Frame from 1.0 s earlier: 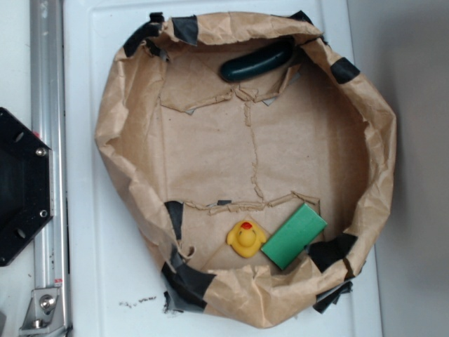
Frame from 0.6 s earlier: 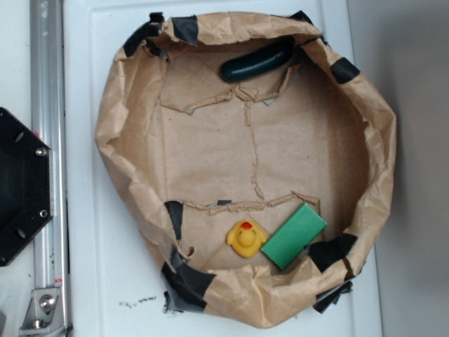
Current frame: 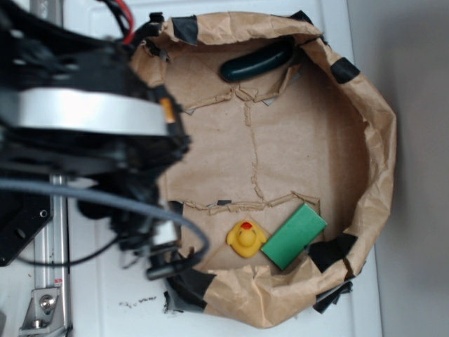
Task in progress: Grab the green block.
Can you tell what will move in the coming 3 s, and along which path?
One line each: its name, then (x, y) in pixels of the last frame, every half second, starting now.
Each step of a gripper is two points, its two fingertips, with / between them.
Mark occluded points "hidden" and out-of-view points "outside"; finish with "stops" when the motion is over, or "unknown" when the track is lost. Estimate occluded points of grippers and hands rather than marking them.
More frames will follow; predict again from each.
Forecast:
green block: (294, 237) (294, 237) (293, 238) (290, 239) (279, 237) (257, 235) (243, 233)
yellow rubber duck: (246, 239) (246, 239) (246, 239) (246, 239) (240, 236) (224, 228) (215, 223)
black robot gripper: (144, 137)/(140, 190) (261, 148)/(263, 196) (301, 174)/(310, 218) (293, 197)/(310, 237) (272, 213)/(292, 247) (252, 213)/(270, 246) (241, 213)/(256, 246)

